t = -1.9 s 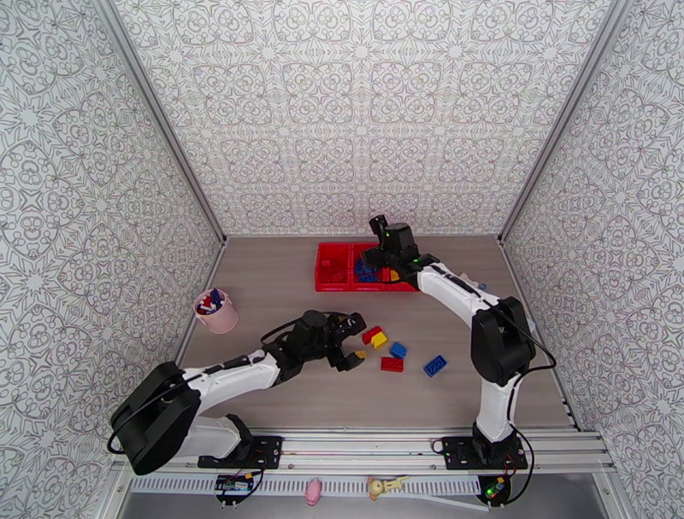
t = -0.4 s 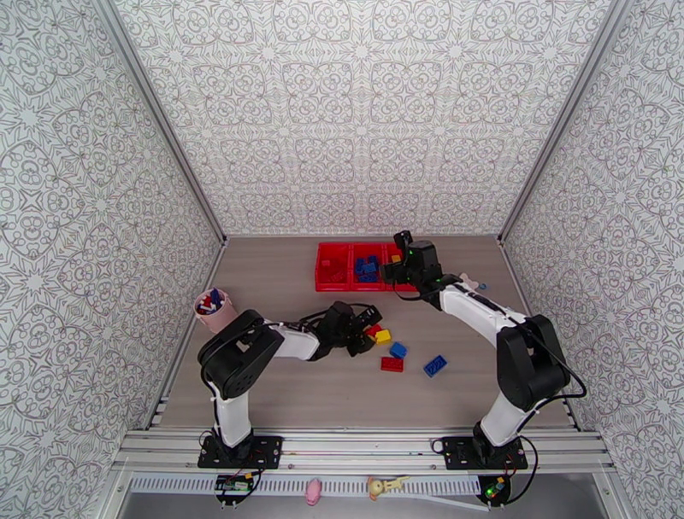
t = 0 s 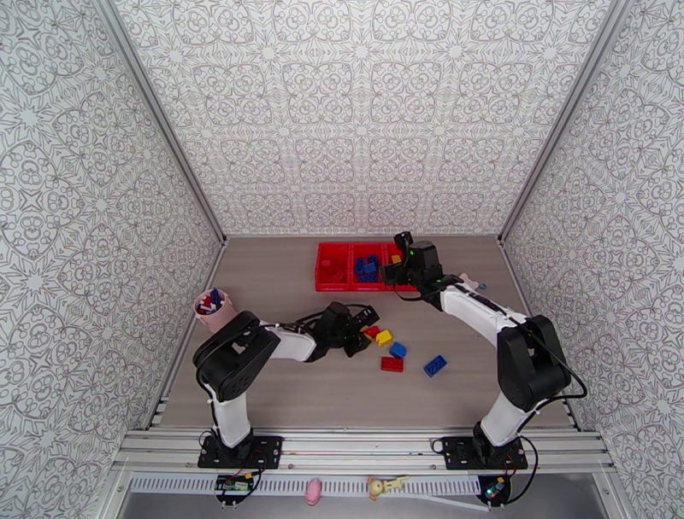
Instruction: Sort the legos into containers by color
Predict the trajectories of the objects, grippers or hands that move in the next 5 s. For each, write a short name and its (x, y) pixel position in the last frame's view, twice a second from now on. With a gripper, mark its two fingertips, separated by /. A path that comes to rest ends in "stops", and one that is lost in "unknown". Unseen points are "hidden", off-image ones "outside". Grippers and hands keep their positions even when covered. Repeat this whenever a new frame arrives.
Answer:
red lego brick: (370, 333) (358, 313) (342, 271) hidden hidden hidden (337, 269) stops
left gripper: (371, 341)/(362, 330) (360, 320)/(351, 311) (352, 273)/(339, 268) (348, 265)/(335, 261) (346, 261)/(327, 258) (343, 277)/(317, 268) (343, 313)/(319, 291) (348, 341)/(330, 310) (354, 345)/(336, 313) (365, 344)/(346, 312) (376, 343)/(356, 311)
right gripper: (384, 268)/(411, 263) (377, 277)/(404, 268) (377, 280)/(404, 271) (377, 280)/(405, 272) (377, 281)/(405, 274) (373, 294)/(400, 285) (367, 320)/(393, 310) (370, 338)/(390, 330) (378, 328)/(391, 321) (384, 295)/(398, 290) (391, 263)/(404, 259)

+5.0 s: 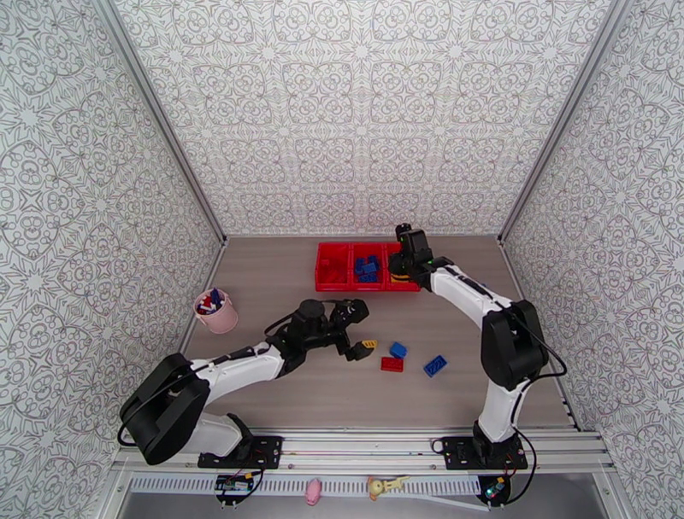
red lego brick: (392, 364) (392, 364) (392, 364) (392, 364) (392, 364) (392, 364) (374, 339) (352, 307) (332, 275) hidden hidden
left gripper: (376, 343)/(356, 311) (377, 342)/(358, 309) (386, 357)/(373, 321) (388, 372)/(384, 337) (388, 376)/(388, 347) (387, 372)/(388, 355) (373, 345)/(370, 333) (356, 312)/(347, 303) (340, 278)/(327, 273) (342, 263)/(327, 259) (346, 269)/(325, 262)
right gripper: (391, 263)/(404, 259) (393, 258)/(406, 256) (394, 249)/(420, 248) (401, 253)/(428, 253) (405, 257)/(434, 257) (410, 259)/(438, 258) (402, 270)/(430, 264) (391, 282)/(419, 270) (378, 295)/(407, 278) (371, 301)/(400, 281) (372, 303)/(400, 284)

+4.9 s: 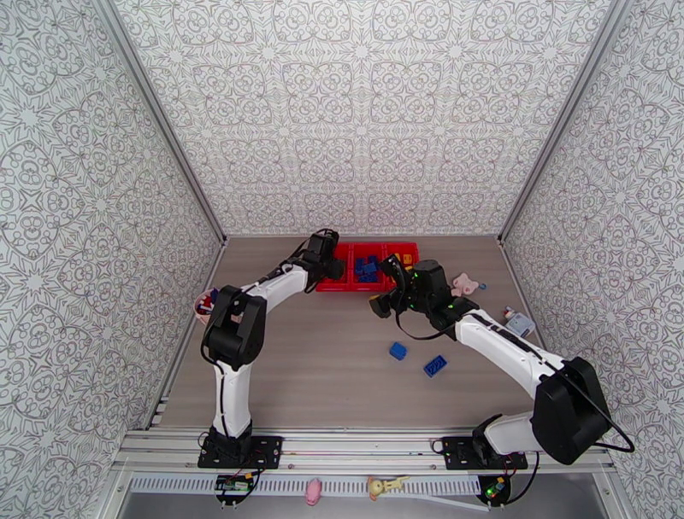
left gripper: (345, 263)/(325, 257) (350, 296)/(327, 282) (355, 329)/(330, 306) (354, 356)/(335, 326) (356, 359)/(337, 328) (356, 361)/(338, 329) (356, 362)/(339, 330) (361, 359)/(341, 325) stops
right gripper: (371, 300)/(400, 281) (374, 316)/(399, 295) (378, 332)/(399, 310) (382, 354)/(400, 334) (389, 357)/(402, 343) (390, 354)/(402, 342) (390, 349)/(402, 339) (384, 306)/(395, 297) (366, 269)/(377, 263) (375, 276)/(393, 272) (385, 283)/(408, 282)

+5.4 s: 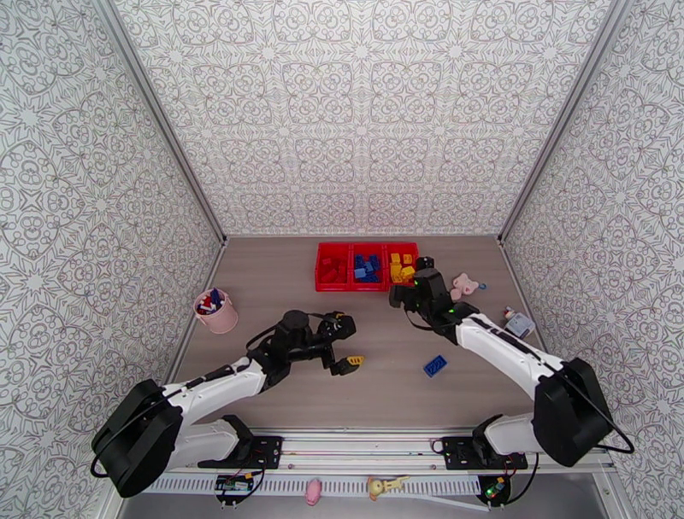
long blue lego brick: (435, 366) (435, 366) (435, 366) (435, 366) (435, 366) (434, 363) (423, 341) (397, 296) (376, 263) (366, 256) (365, 259)
left gripper: (362, 360)/(344, 321) (362, 363)/(345, 323) (362, 366)/(346, 324) (361, 369)/(347, 326) (361, 370)/(348, 326) (362, 368)/(348, 325) (361, 361)/(344, 320) (359, 349)/(335, 314) (358, 341)/(330, 310) (356, 339)/(327, 309) (342, 331)/(309, 307)
right gripper: (392, 288)/(420, 289) (400, 311)/(429, 317) (407, 335)/(437, 345) (415, 358)/(446, 373) (420, 360)/(443, 372) (422, 357)/(440, 367) (413, 337)/(429, 344) (389, 294)/(404, 297) (369, 264)/(383, 262) (358, 255)/(375, 254) (370, 261)/(395, 261)

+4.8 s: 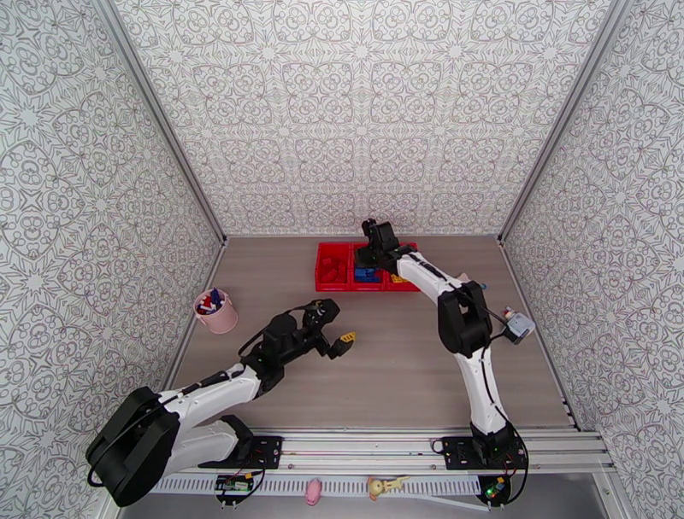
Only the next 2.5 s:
left gripper: (354, 335)/(323, 308) (323, 323)/(287, 306) (293, 311)/(252, 304) (273, 303)/(230, 303) (270, 299)/(227, 301) (268, 297)/(227, 300)
right gripper: (357, 254)/(378, 253) (390, 272)/(421, 272) (424, 290)/(463, 291) (443, 300)/(488, 301) stops

